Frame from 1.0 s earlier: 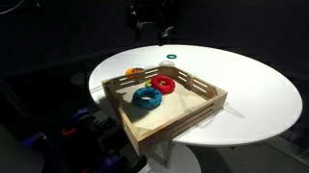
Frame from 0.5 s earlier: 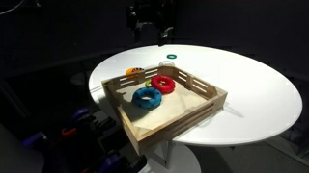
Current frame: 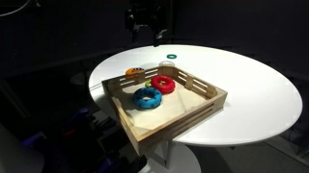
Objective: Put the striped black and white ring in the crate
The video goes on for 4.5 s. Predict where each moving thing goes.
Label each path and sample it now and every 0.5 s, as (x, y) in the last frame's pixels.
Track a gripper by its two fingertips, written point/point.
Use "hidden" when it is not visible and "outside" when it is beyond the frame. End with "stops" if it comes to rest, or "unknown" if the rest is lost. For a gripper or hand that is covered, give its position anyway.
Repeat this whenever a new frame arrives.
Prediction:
black and white striped ring: (138, 70) (138, 70) (138, 70) (138, 70) (138, 70) (139, 69) (143, 66) (152, 61) (161, 64) (160, 78)
black robot gripper: (134, 43)/(156, 47) (131, 48)/(150, 51) (128, 55)/(146, 60) (128, 62)/(142, 65) (128, 68)/(138, 70) (133, 70)/(135, 71) (137, 67)/(139, 68) (145, 62)/(147, 63) (151, 59)/(157, 60) (147, 51)/(162, 52)

